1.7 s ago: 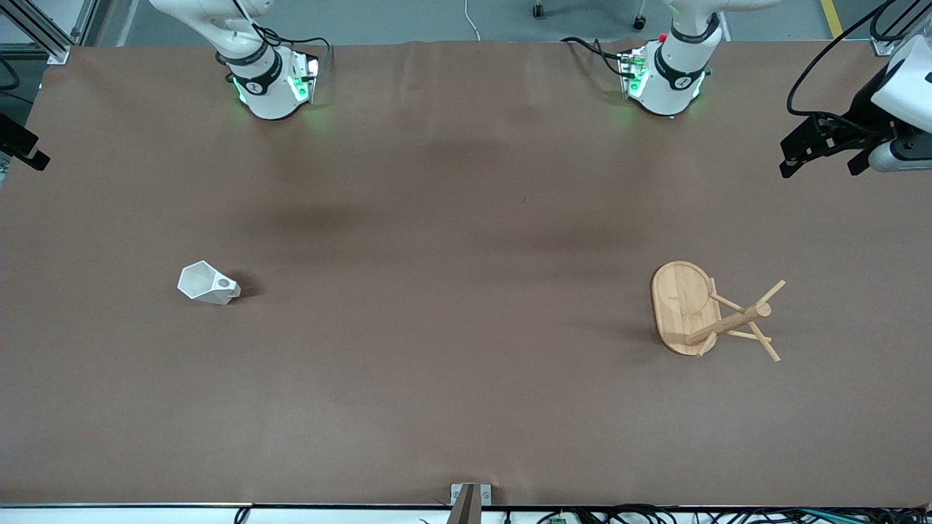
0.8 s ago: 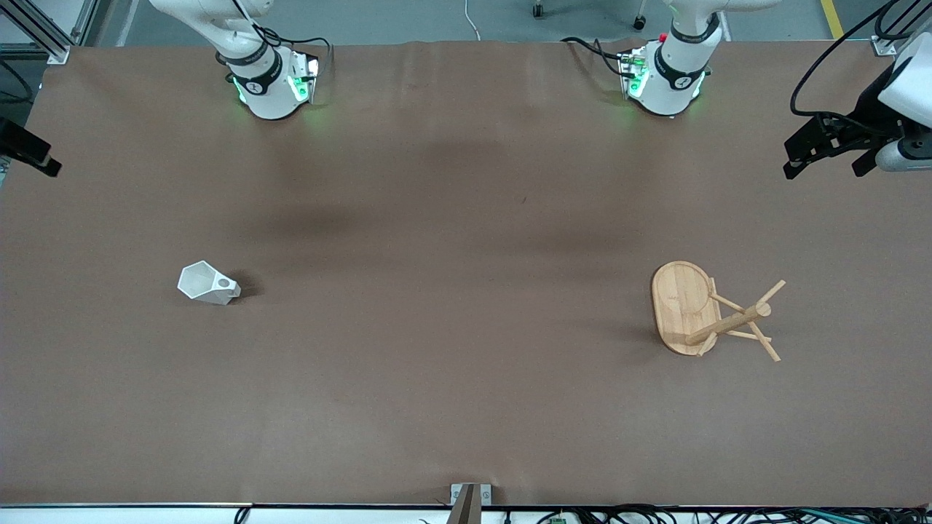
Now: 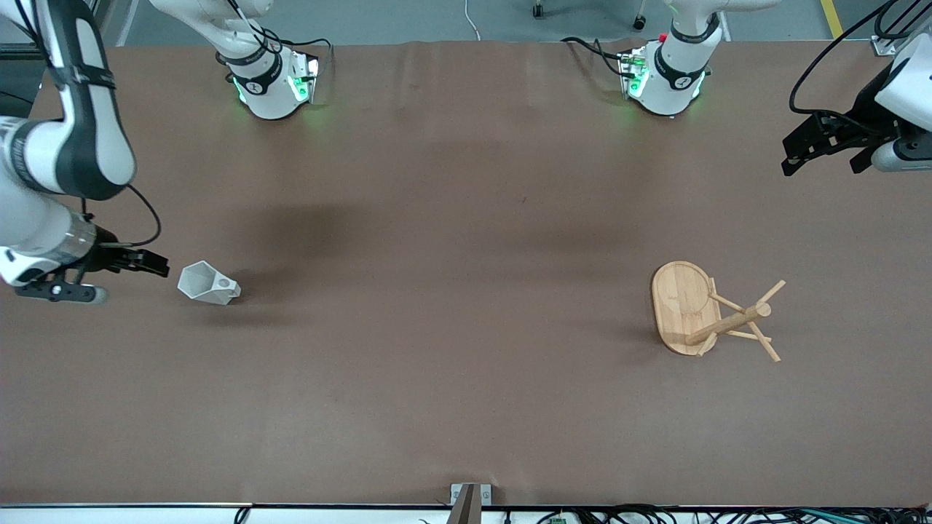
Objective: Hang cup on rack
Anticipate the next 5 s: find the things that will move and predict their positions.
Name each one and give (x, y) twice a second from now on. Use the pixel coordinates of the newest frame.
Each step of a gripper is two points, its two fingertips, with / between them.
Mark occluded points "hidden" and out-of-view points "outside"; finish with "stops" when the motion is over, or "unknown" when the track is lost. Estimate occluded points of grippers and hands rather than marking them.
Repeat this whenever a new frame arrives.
white faceted cup: (208, 282) (208, 282) (208, 282) (207, 284) (197, 275) (216, 244) (300, 206) (366, 171) (385, 158) (395, 151) (405, 143)
robot's left gripper: (788, 171)/(851, 168) (787, 172)/(851, 169) (786, 173)/(849, 170) (786, 174)/(848, 171) (784, 178)/(846, 176) (760, 183)/(822, 184) (633, 157)/(691, 174) (487, 119)/(533, 152) (429, 93)/(469, 132) (416, 112)/(446, 157) (410, 113)/(439, 158)
robot's right gripper: (120, 268)/(164, 272) (155, 278)/(194, 280) (169, 282)/(199, 284) (186, 284)/(190, 284) (182, 279)/(184, 279) (185, 251)/(186, 251) (293, 211)/(294, 211) (364, 175)/(364, 174) (399, 151)/(399, 151) (409, 143)/(409, 142) (409, 142)/(409, 142)

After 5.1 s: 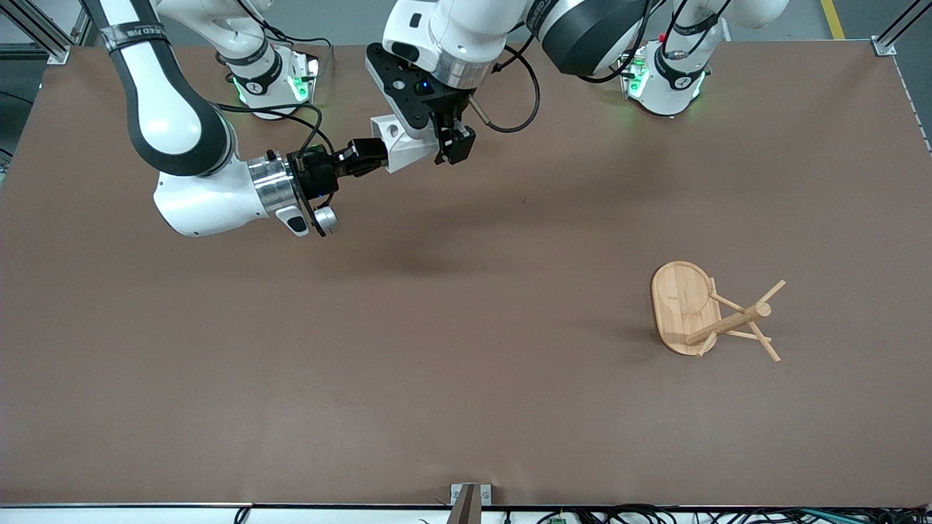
white faceted cup: (408, 141) (410, 146) (412, 151) (416, 160) (449, 188) (519, 218) (598, 246) (647, 275) (666, 284) (680, 288) (694, 296)
robot's left gripper: (410, 115)/(438, 160) (412, 120)/(434, 157) (415, 126)/(438, 162) (420, 133)/(442, 169) (451, 170)/(475, 204) (515, 178)/(553, 201) (584, 213)/(628, 227) (632, 250)/(672, 259) (653, 258)/(690, 268) (672, 259)/(708, 272) (683, 269)/(719, 282)
robot's right gripper: (409, 144)/(409, 143) (409, 147)/(409, 146) (409, 145)/(410, 141) (397, 156)/(401, 141) (321, 191)/(327, 180) (163, 227)/(194, 228) (42, 216)/(94, 221) outside/(59, 172) stops

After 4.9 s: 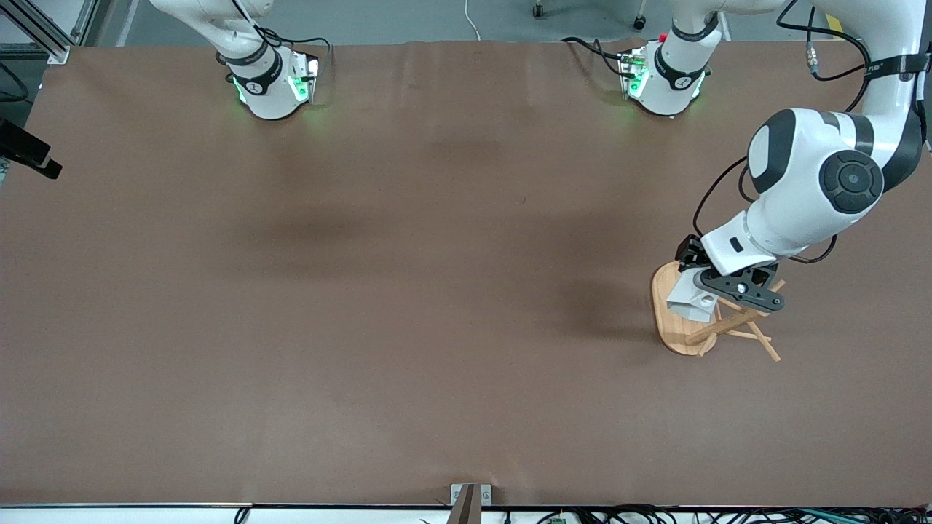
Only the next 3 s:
white faceted cup: (693, 295) (700, 303) (706, 310) (713, 317) stops
robot's left gripper: (684, 268)/(719, 281) (688, 273)/(724, 284) (688, 274)/(731, 287) (695, 272)/(743, 286) (740, 235)/(796, 243) (774, 190)/(833, 195) (792, 180)/(857, 182)

